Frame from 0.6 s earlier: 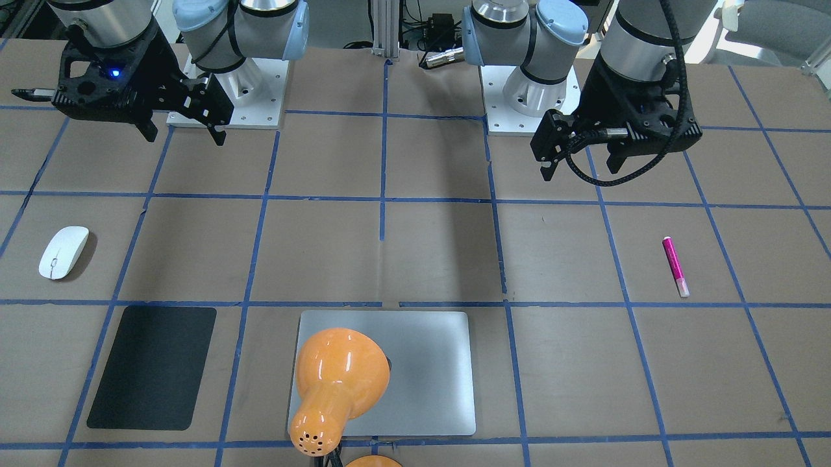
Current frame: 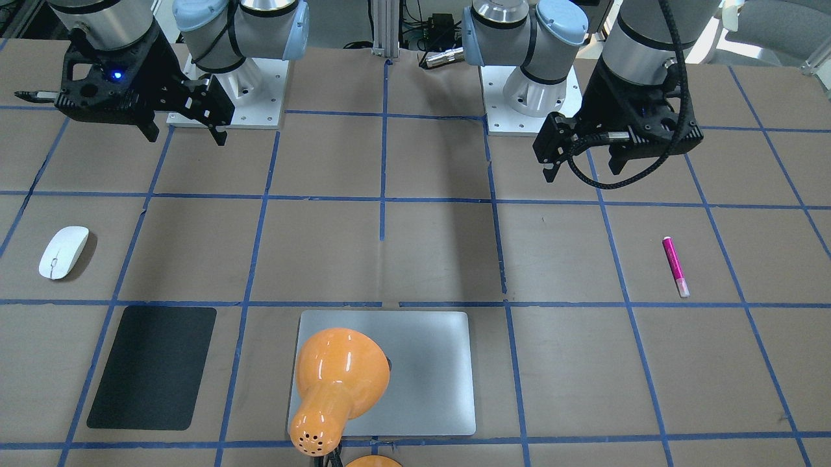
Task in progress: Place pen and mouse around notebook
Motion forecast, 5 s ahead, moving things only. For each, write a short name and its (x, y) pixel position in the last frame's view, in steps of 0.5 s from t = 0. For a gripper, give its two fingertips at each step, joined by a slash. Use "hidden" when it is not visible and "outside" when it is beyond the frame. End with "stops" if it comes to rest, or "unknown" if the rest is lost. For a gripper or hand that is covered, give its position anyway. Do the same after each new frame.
white computer mouse: (64, 252) (64, 252) (64, 252) (64, 252) (64, 252) (64, 252) (64, 252) (62, 252) (57, 252) (64, 267) (101, 319)
pink pen: (675, 266) (675, 266) (675, 266) (675, 266) (675, 266) (667, 266) (657, 267) (629, 267) (541, 266) (466, 264) (421, 259)
robot's left gripper: (610, 172)/(550, 179) (653, 211)/(601, 219) (676, 233)/(635, 244) (690, 252)/(649, 256) (694, 261)/(657, 263) (678, 266)/(668, 266) (667, 267)/(660, 269) (604, 272)/(598, 275) (507, 267)/(502, 273) (426, 261)/(423, 268) (381, 255)/(379, 262)
robot's right gripper: (221, 142)/(159, 138) (193, 152)/(131, 146) (83, 204)/(25, 193) (47, 243)/outside (65, 256)/(20, 248) (75, 260)/(31, 252) (80, 259)/(38, 251) (80, 256)/(50, 251) (73, 255)/(44, 250) (76, 273)/(45, 270) (108, 320)/(73, 319)

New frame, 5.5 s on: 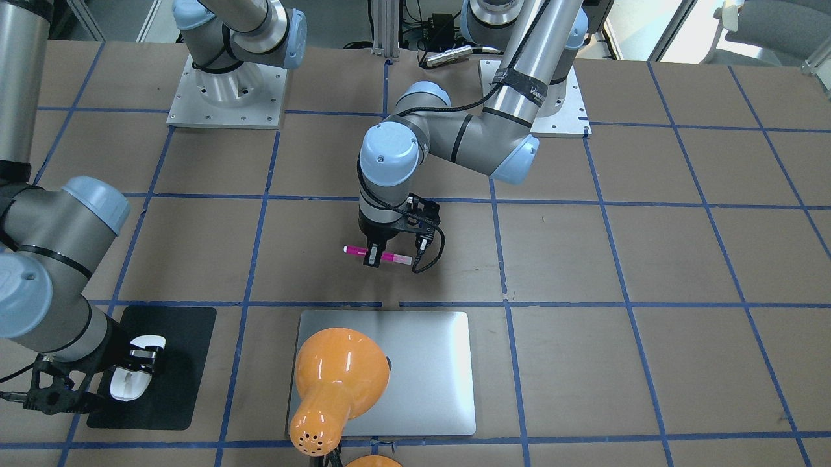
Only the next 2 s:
white computer mouse: (136, 368) (145, 370) (154, 371) stops
robot's left gripper: (377, 253)/(376, 260) (381, 251)/(379, 258) (385, 247)/(380, 270) (407, 245)/(377, 277) (459, 215)/(414, 232)
robot's right gripper: (156, 368)/(122, 365) (172, 373)/(139, 369) (165, 358)/(110, 353) (157, 261)/(96, 255) (198, 178)/(135, 169)

